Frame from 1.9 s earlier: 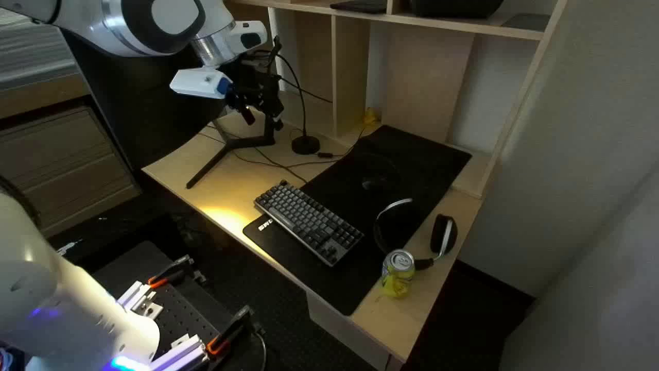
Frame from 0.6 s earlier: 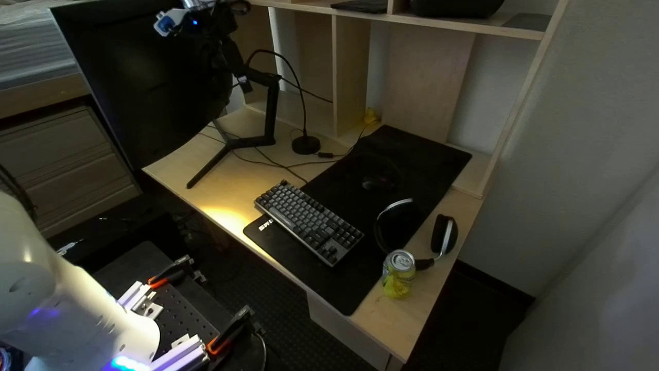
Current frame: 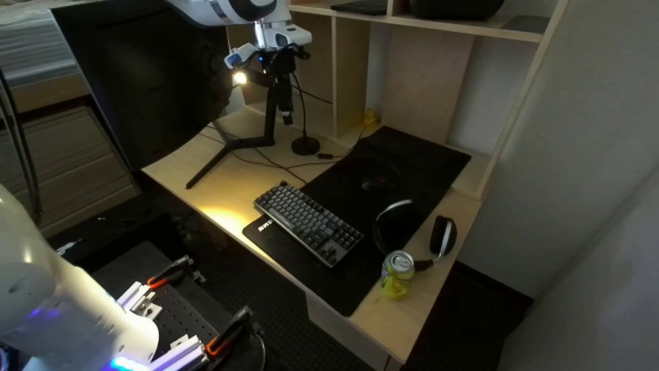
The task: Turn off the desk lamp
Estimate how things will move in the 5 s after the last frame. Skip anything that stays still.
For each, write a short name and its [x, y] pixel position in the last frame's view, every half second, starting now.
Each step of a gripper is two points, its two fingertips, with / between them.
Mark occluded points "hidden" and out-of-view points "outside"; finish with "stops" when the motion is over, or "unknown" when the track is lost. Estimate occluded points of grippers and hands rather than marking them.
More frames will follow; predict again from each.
gripper: [291, 122]/[291, 110] [293, 121]/[297, 107] [309, 119]/[315, 105] [313, 135]/[320, 121] [317, 139]/[325, 125] [323, 147]/[333, 132] [324, 155]/[333, 141] [319, 163]/[328, 149] stops

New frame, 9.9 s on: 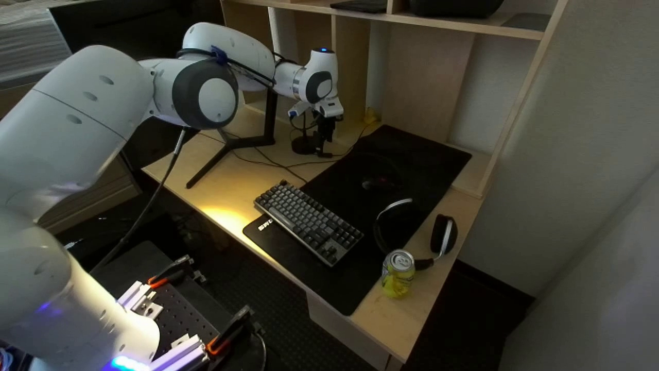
gripper: [321, 154]/[329, 142] [321, 164]/[328, 152] [321, 165]/[328, 153] [320, 168]/[326, 156] [324, 164]/[327, 158] stops

